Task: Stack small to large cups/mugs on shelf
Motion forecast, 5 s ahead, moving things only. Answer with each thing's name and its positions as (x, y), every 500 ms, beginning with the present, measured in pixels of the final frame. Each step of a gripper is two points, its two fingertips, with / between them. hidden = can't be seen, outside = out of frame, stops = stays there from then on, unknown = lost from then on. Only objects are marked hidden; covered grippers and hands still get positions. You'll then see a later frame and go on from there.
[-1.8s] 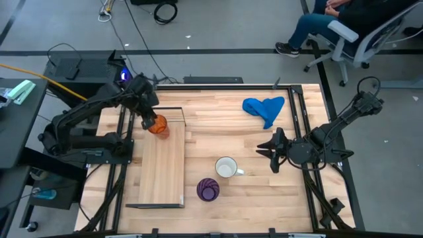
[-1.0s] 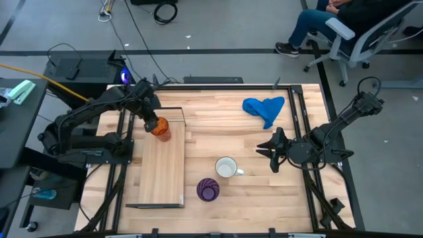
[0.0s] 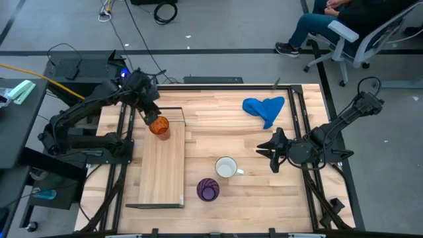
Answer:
white and yellow mug: (227, 167) (227, 167) (227, 167) (227, 167) (227, 167) (227, 167) (227, 167) (228, 167) (229, 168) (228, 166) (224, 153)
robot's left gripper: (160, 110)/(162, 113) (179, 117)/(179, 121) (207, 138)/(206, 142) (219, 148)/(218, 153) (220, 150)/(221, 154) (218, 154)/(220, 159) (217, 158)/(220, 162) (218, 160)/(222, 163) (220, 162)/(222, 163) (225, 162)/(225, 162) (214, 144)/(214, 145)

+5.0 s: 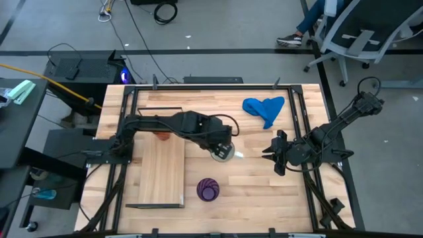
white and yellow mug: (224, 153) (216, 151) (198, 145) (170, 148) (160, 153) (160, 156) (160, 156) (161, 157) (161, 157) hidden hidden
robot's left gripper: (214, 144)/(214, 145) (205, 143)/(206, 143) (186, 139)/(187, 139) (155, 143)/(155, 143) (151, 147)/(152, 147) (150, 151)/(151, 151) (151, 152)/(152, 152) (149, 151)/(153, 153) (150, 146)/(154, 147) (180, 129)/(181, 131) (202, 145)/(201, 148)

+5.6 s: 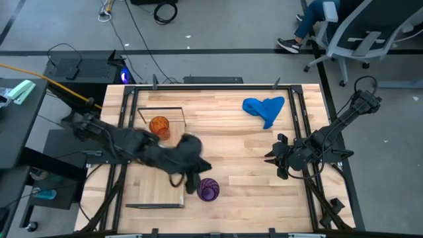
purple translucent cup: (208, 190) (208, 190) (208, 190) (208, 190) (208, 190) (208, 190) (208, 190) (208, 190) (208, 188) (207, 180) (205, 175)
robot's left gripper: (211, 165)/(212, 167) (205, 180)/(206, 181) (206, 180)/(206, 181) (204, 177)/(206, 179) (203, 176)/(205, 180) (203, 177)/(206, 181) (204, 178)/(207, 181) (204, 179)/(205, 181) (204, 184)/(204, 184) (213, 175)/(213, 175) (196, 166)/(196, 166)

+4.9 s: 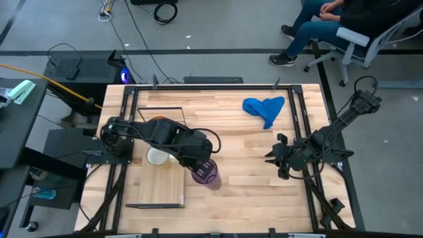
purple translucent cup: (206, 175) (199, 176) (181, 173) (168, 176) (154, 178) (155, 181) stops
robot's left gripper: (198, 166)/(198, 166) (194, 170)/(194, 170) (174, 169)/(174, 169) (151, 170)/(151, 170) (143, 176)/(143, 176) (145, 178)/(145, 178) (145, 182)/(145, 182) stops

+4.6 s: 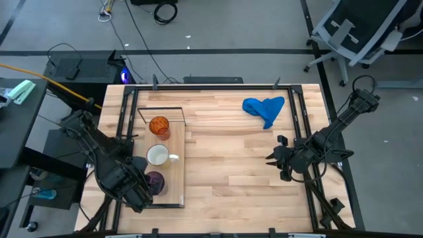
robot's left gripper: (144, 183)/(147, 183) (142, 181)/(146, 182) (138, 172)/(142, 173) (150, 142)/(152, 144) (152, 126)/(154, 129) (154, 128)/(156, 131) (155, 130)/(157, 133) (158, 134)/(160, 138) (168, 174)/(168, 179) (180, 185)/(181, 190) (164, 228)/(161, 232)
robot's right gripper: (266, 163)/(266, 159) (266, 163)/(266, 159) (266, 163)/(266, 159) (266, 163)/(266, 159) (262, 152)/(263, 148) (254, 150)/(255, 146) (253, 151)/(253, 151) (259, 149)/(259, 148) (278, 172)/(277, 171) (290, 181)/(290, 180) (292, 170)/(291, 170)

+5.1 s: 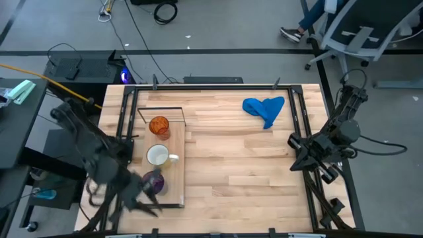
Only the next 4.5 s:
robot's left gripper: (162, 215)/(158, 220) (140, 163)/(137, 168) (133, 140)/(131, 144) (132, 133)/(131, 137) (138, 157)/(136, 160) (141, 168)/(138, 171) (136, 151)/(134, 154) (137, 138)/(136, 142) (149, 147)/(147, 152) (165, 123)/(164, 128)
robot's right gripper: (291, 171)/(291, 170) (303, 151)/(302, 151) (309, 139)/(308, 139) (303, 138)/(302, 137) (306, 150)/(305, 150) (304, 163)/(303, 163) (306, 163)/(305, 163) (296, 149)/(295, 149) (286, 152)/(285, 151) (269, 117)/(269, 116)

